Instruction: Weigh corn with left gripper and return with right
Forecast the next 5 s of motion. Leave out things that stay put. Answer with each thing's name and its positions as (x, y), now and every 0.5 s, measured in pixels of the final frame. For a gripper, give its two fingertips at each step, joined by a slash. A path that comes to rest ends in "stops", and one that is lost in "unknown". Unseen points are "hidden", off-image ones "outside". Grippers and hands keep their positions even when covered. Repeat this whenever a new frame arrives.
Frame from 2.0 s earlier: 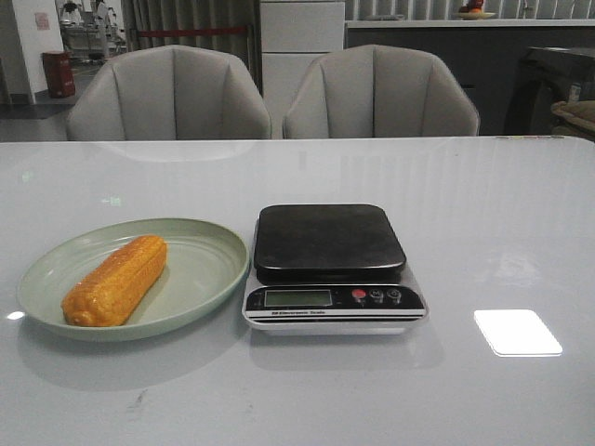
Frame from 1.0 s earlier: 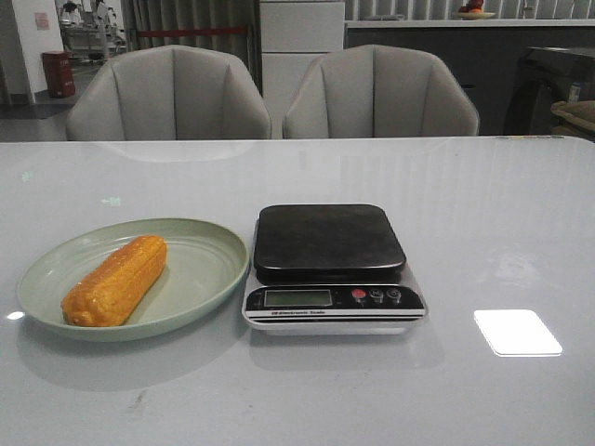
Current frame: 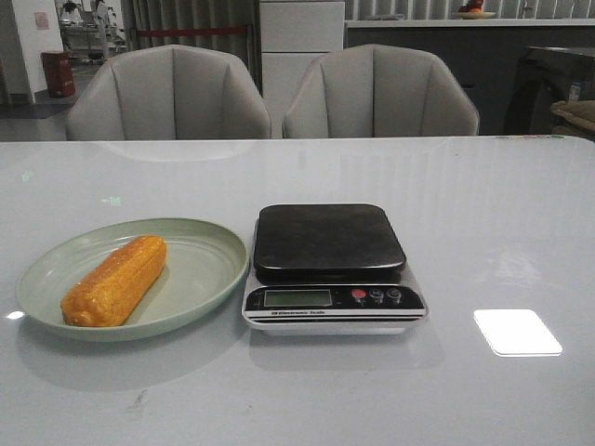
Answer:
orange corn cob: (115, 281) (115, 281) (115, 281) (117, 278) (152, 252) (296, 175) (346, 231) stops
robot's left gripper: outside outside outside/(61, 170) (80, 277)/(139, 285) (119, 281)/(150, 285) (287, 209)/(318, 211) (325, 255)/(375, 258) (294, 178)/(347, 174) (180, 75)/(239, 66) outside outside

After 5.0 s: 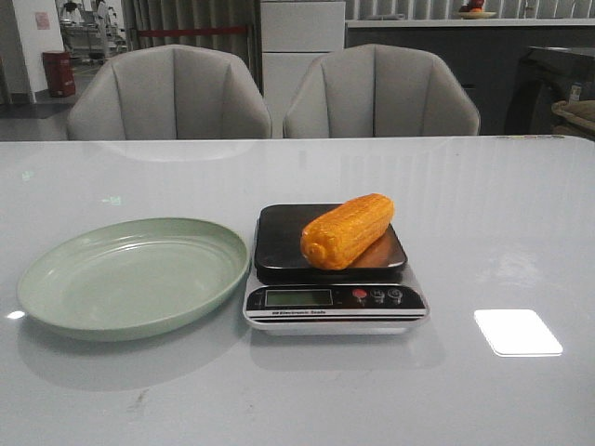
orange corn cob: (347, 231) (347, 231) (347, 231) (347, 231) (347, 231) (347, 231) (347, 231) (295, 195) (155, 232) (148, 252) (142, 265)
robot's right gripper: outside outside outside outside (470, 124)/(555, 137) (310, 142)/(380, 172) (299, 217)/(366, 237) (269, 217)/(318, 231) (121, 247)/(179, 257) (112, 275)/(172, 282) (109, 218)/(169, 228)

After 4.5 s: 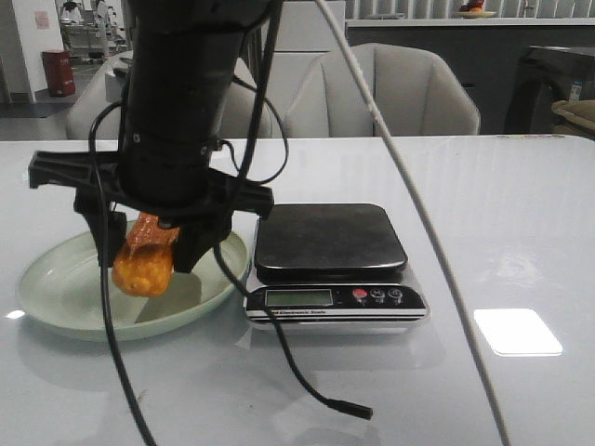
orange corn cob: (148, 253) (141, 266) (134, 279) (113, 281) stops
robot's right gripper: (113, 271)/(172, 278) (107, 221)/(168, 231) (101, 259)/(177, 267) (87, 157)/(171, 163) (226, 27)/(312, 32) outside outside outside outside stops

